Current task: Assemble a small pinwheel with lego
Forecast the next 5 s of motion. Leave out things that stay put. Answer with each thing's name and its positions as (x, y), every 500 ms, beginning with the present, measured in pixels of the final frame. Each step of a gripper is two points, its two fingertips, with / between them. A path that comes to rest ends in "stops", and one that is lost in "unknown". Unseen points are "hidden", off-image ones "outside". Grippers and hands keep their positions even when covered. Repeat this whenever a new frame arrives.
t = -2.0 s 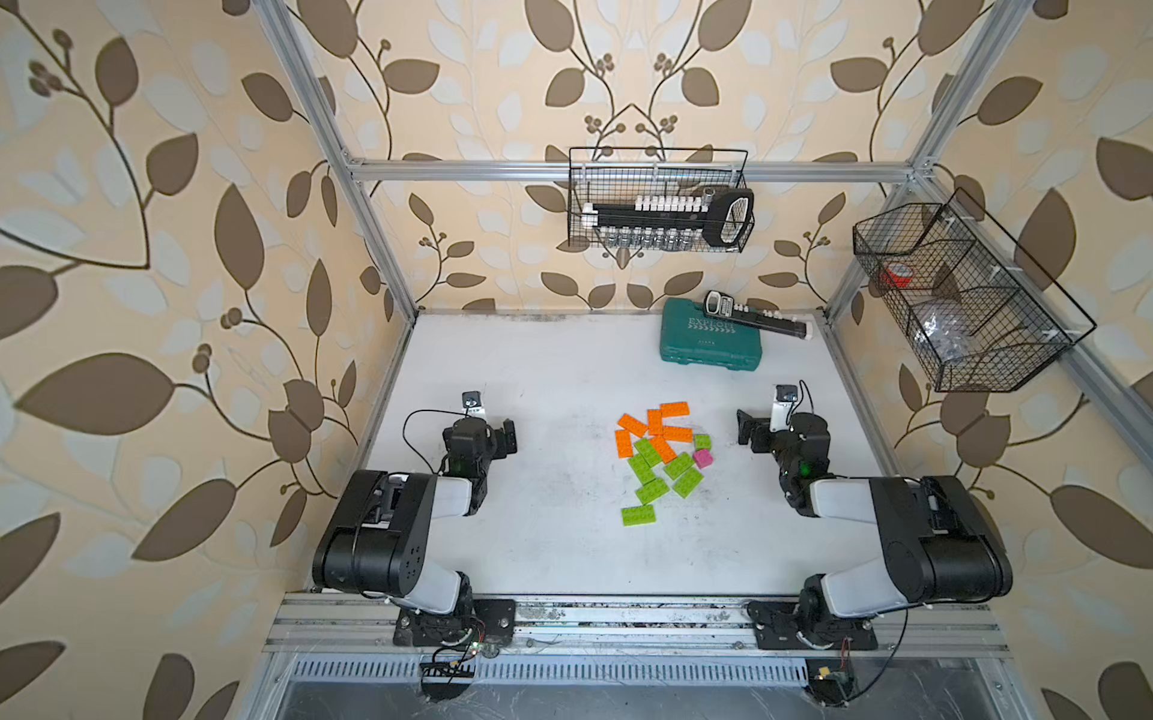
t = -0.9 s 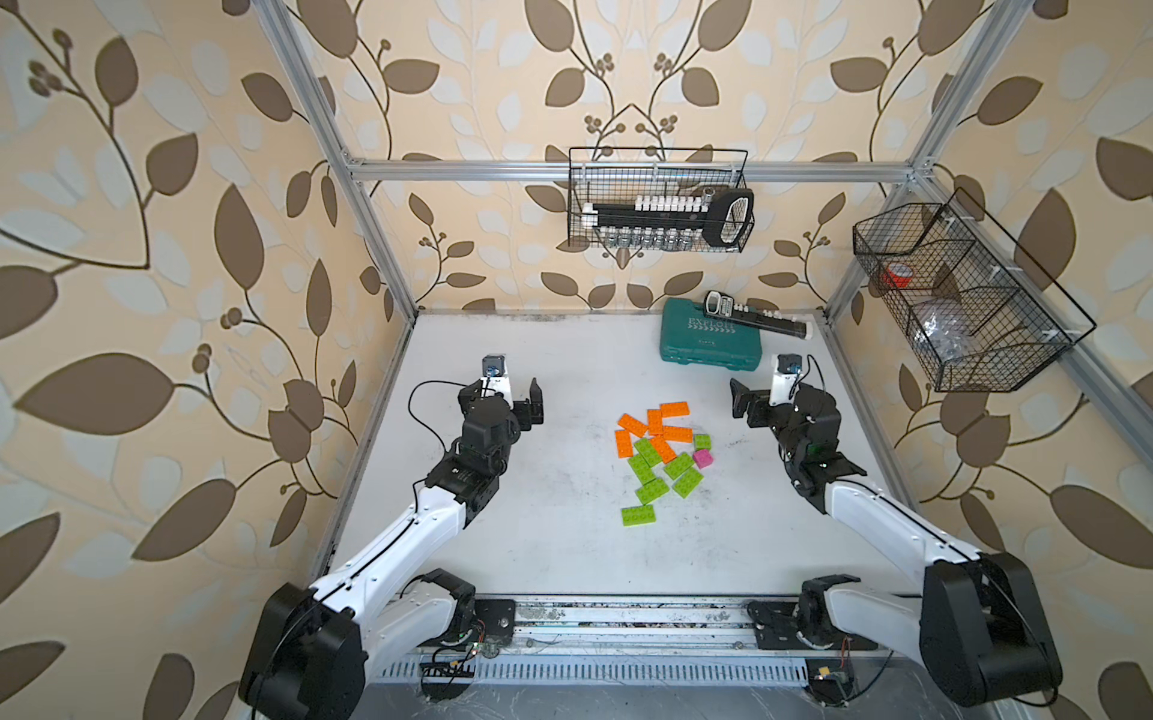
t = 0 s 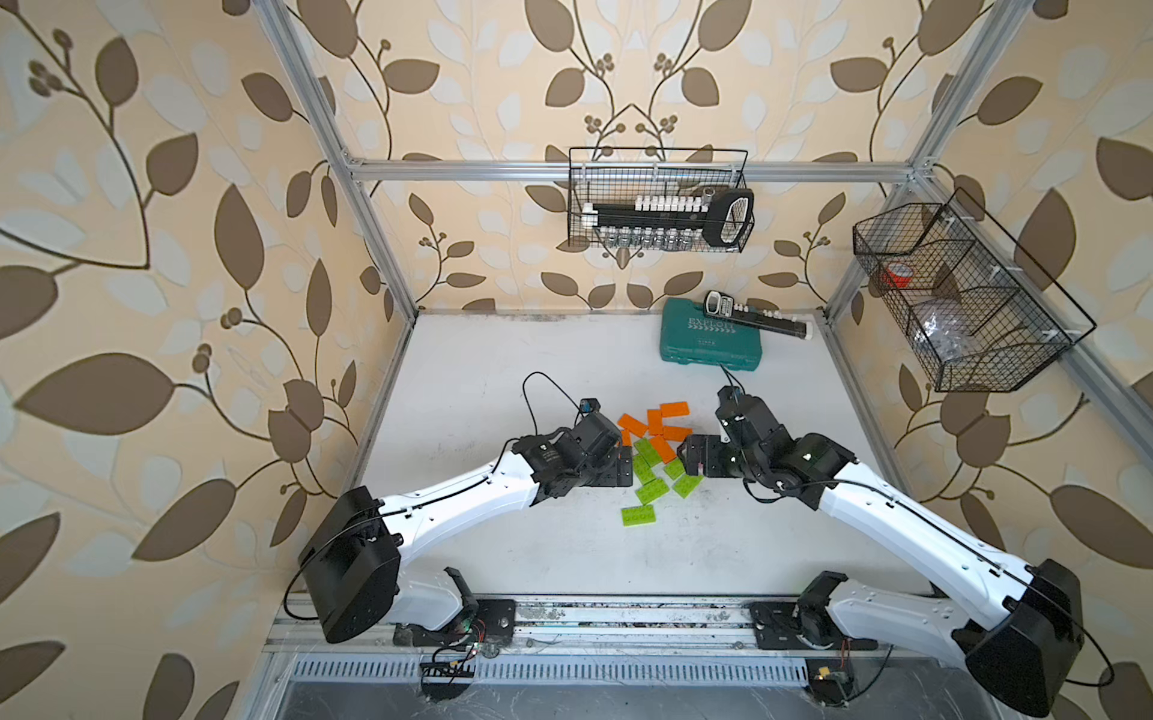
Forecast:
robot's left gripper: (582, 464)/(629, 464) (561, 480)/(604, 469) (544, 487)/(583, 471) (545, 489)/(583, 472) (530, 484)/(565, 461) (517, 495)/(543, 464) (516, 493)/(542, 461) (515, 494)/(540, 463) (508, 497)/(536, 465) (522, 501)/(561, 479) (523, 500)/(564, 482)
robot's right gripper: (681, 451)/(725, 452) (657, 517)/(696, 509) (642, 525)/(671, 521) (627, 522)/(655, 519) (617, 531)/(642, 518) (621, 522)/(637, 508) (622, 526)/(636, 510) (622, 524)/(633, 512) (629, 522)/(638, 515) (626, 524)/(636, 520) (625, 519)/(656, 509)

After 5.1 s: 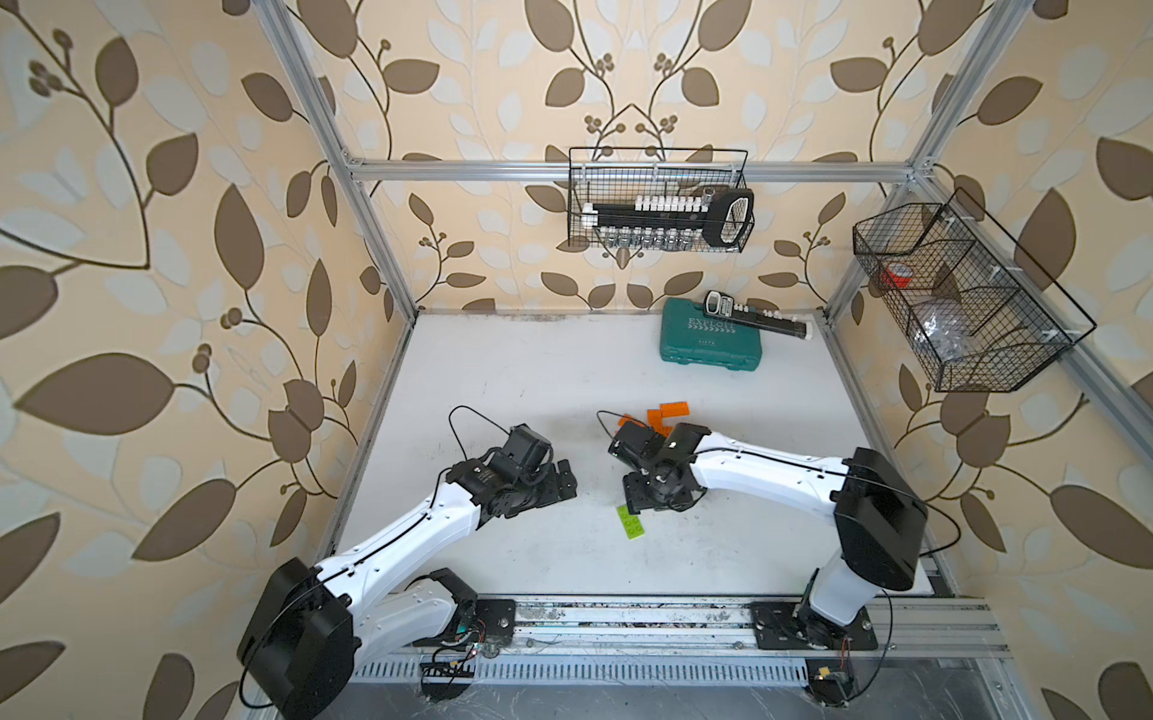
lime green lego brick: hidden (650, 490) (650, 490) (656, 493) (661, 497) (661, 495) (652, 489) (618, 487) stops
robot's left gripper: (530, 498)/(573, 483) (542, 473)/(581, 456) (542, 471)/(580, 453) (544, 475)/(582, 458) (555, 493)/(596, 482) (552, 515)/(596, 509) (562, 502)/(603, 487) (533, 489)/(563, 464) stops
robot's right gripper: (632, 507)/(666, 502) (637, 495)/(674, 500) (635, 485)/(672, 490) (650, 492)/(679, 497) (656, 498)/(673, 501) (658, 499)/(670, 501) (643, 486)/(655, 486) (613, 490)/(623, 486) stops

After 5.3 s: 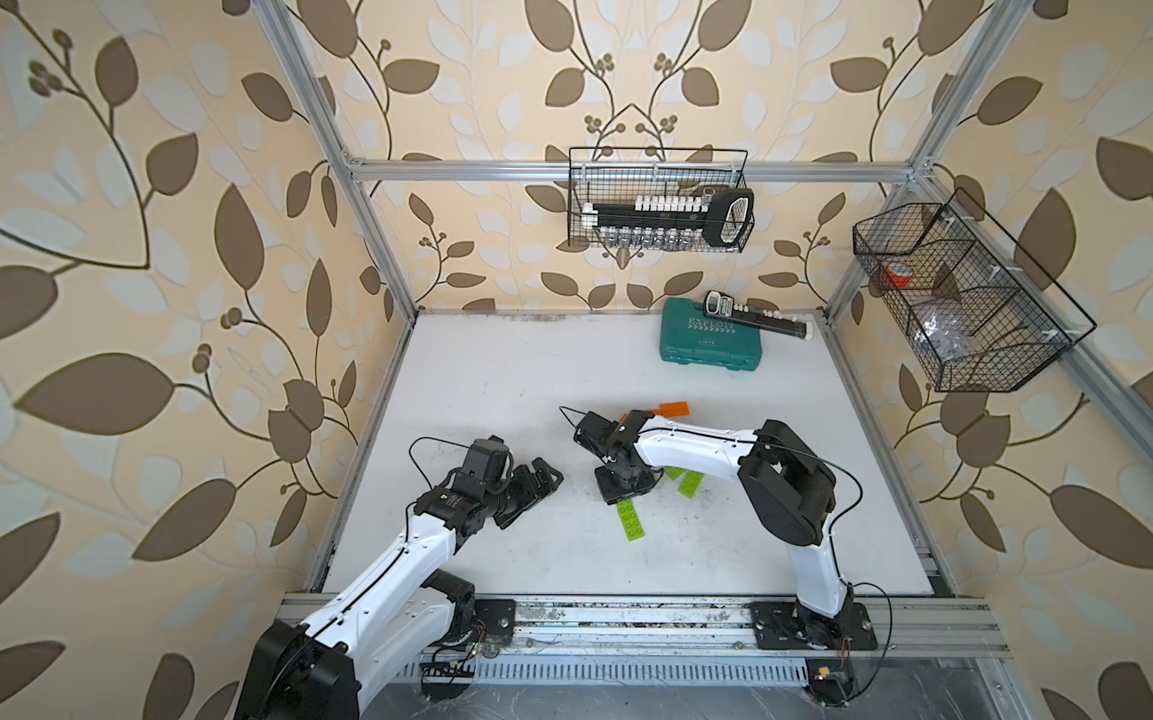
lime green lego brick: (690, 482) (690, 482) (690, 482) (690, 482) (690, 482) (692, 485) (695, 491) (668, 502) (661, 508) stops
robot's left gripper: (528, 502)/(561, 477) (539, 465)/(582, 455) (603, 480)/(647, 486) (621, 474)/(664, 479) (620, 475)/(663, 479) (615, 476)/(657, 479) (617, 478)/(659, 480) (597, 511)/(638, 505) (570, 517)/(606, 500) (564, 508)/(599, 489) (594, 508)/(632, 500)
robot's right gripper: (612, 499)/(630, 493) (631, 450)/(658, 446) (691, 466)/(713, 469) (686, 475)/(704, 479) (683, 478)/(701, 481) (683, 479)/(697, 482) (689, 487)/(700, 489) (659, 501)/(668, 497) stops

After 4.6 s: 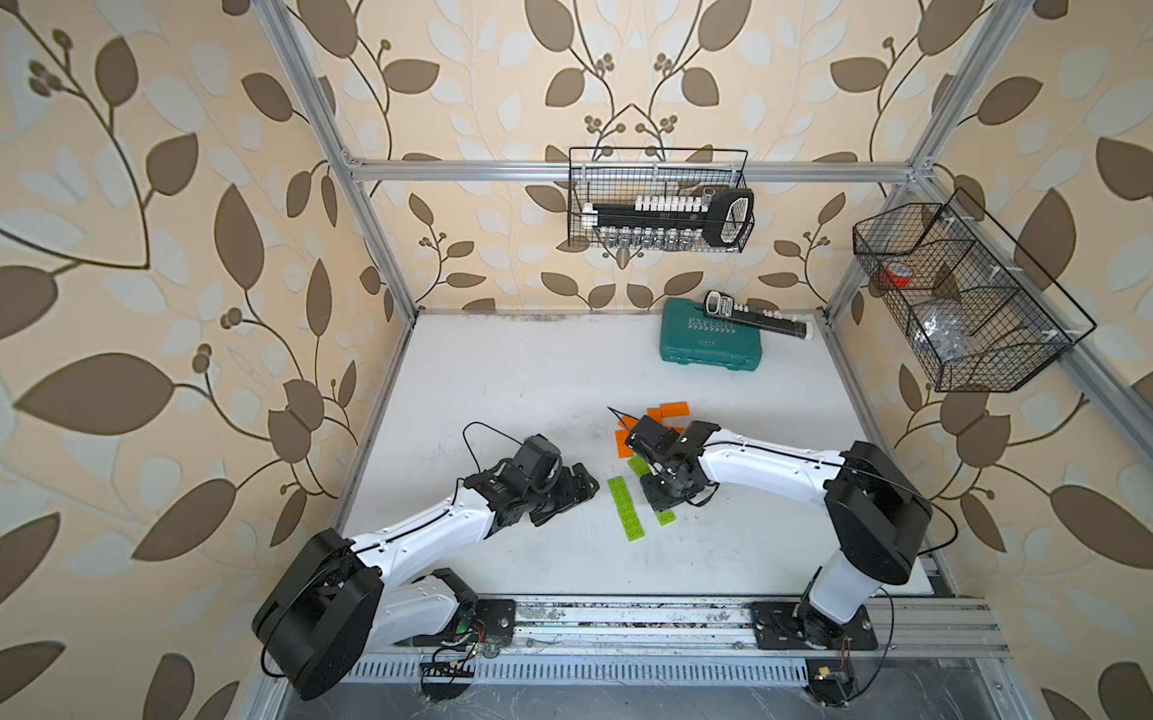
lime green lego brick: (661, 509) (661, 509) (661, 509) (661, 509) (663, 511) (663, 510) (658, 502) (636, 496) stops
robot's left gripper: (563, 506)/(597, 487) (591, 509)/(630, 501) (589, 508)/(628, 499) (588, 509)/(628, 500) (582, 504)/(621, 494) (580, 502)/(619, 492) (572, 481)/(609, 466) (552, 496)/(586, 478) stops
robot's right gripper: (656, 502)/(669, 496) (656, 505)/(661, 503) (655, 510)/(661, 507) (656, 512)/(661, 510) (659, 514)/(662, 513) (660, 513)/(662, 513) (656, 498)/(657, 497) (632, 499)/(633, 498) stops

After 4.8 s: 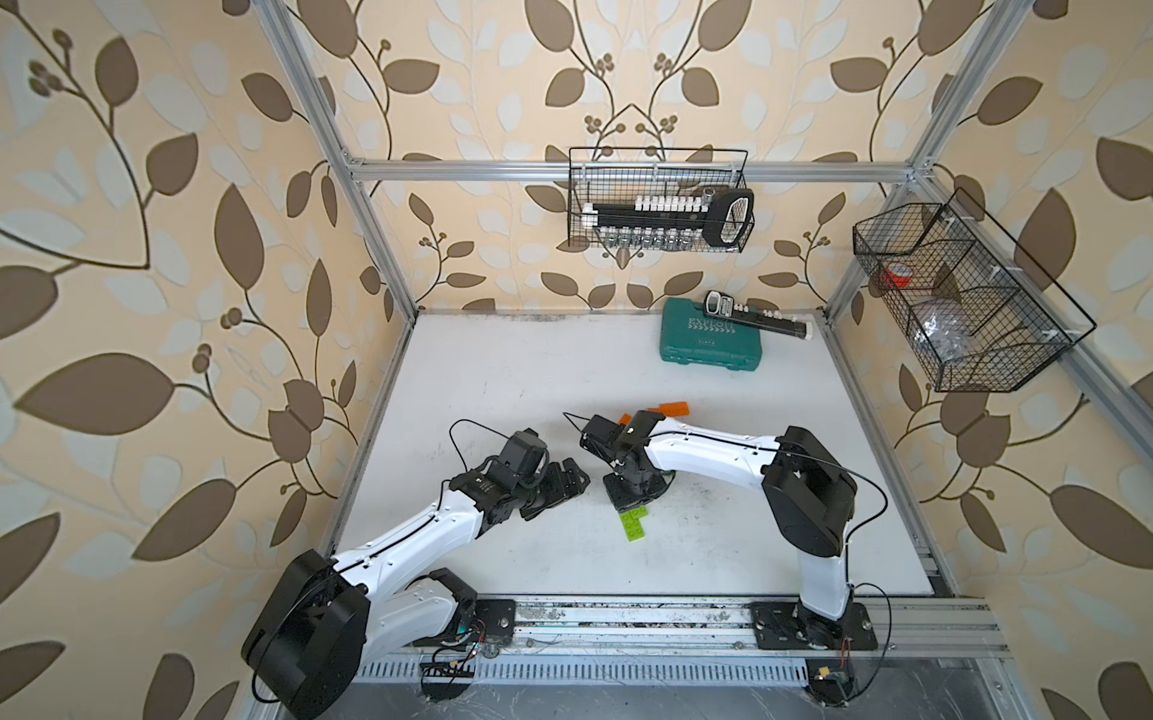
lime green lego brick: hidden hidden hidden hidden hidden hidden (641, 468) (646, 470) (654, 471) (665, 471) (677, 470)
robot's left gripper: (553, 498)/(587, 480) (553, 499)/(587, 481) (570, 513)/(609, 503) (557, 501)/(594, 486) (559, 502)/(596, 487) (557, 502)/(594, 488) (580, 489)/(613, 485) (587, 474)/(619, 468) (581, 473)/(613, 466) (578, 468)/(609, 460) (589, 471)/(622, 468)
robot's right gripper: (631, 505)/(633, 504) (629, 506)/(632, 505) (631, 505)/(634, 504) (632, 505)/(634, 504) (631, 509)/(636, 508) (626, 511)/(637, 508) (657, 479)/(664, 478) (643, 477)/(661, 475) (636, 478)/(655, 475) (641, 478)/(652, 475) (668, 473)/(679, 472)

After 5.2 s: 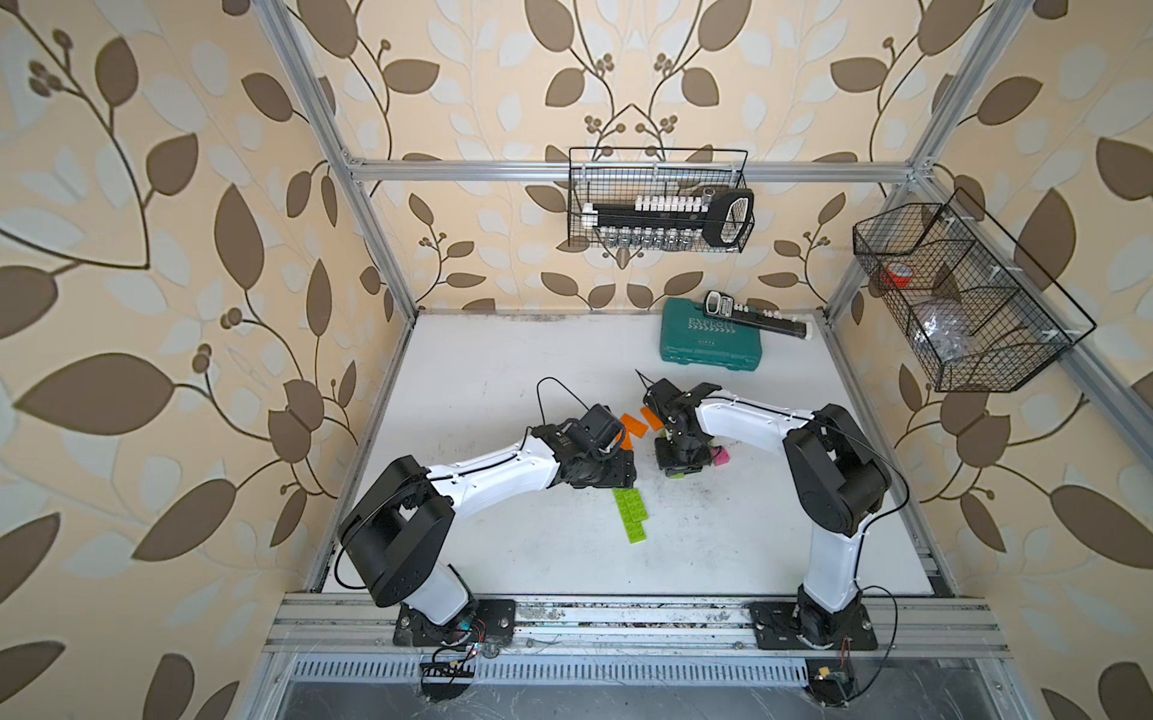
lime green lego brick: (679, 470) (670, 490) (699, 508) (694, 506) (682, 495) stops
robot's left gripper: (599, 475)/(633, 474) (587, 475)/(622, 474) (601, 494)/(637, 497) (605, 485)/(641, 487) (583, 475)/(618, 471) (588, 462)/(613, 448) (594, 466)/(618, 452) (593, 468)/(616, 454) (587, 483)/(616, 477) stops
robot's right gripper: (670, 474)/(681, 473) (658, 499)/(668, 496) (686, 512)/(700, 511) (675, 516)/(693, 516) (659, 503)/(676, 503) (661, 491)/(671, 490) stops

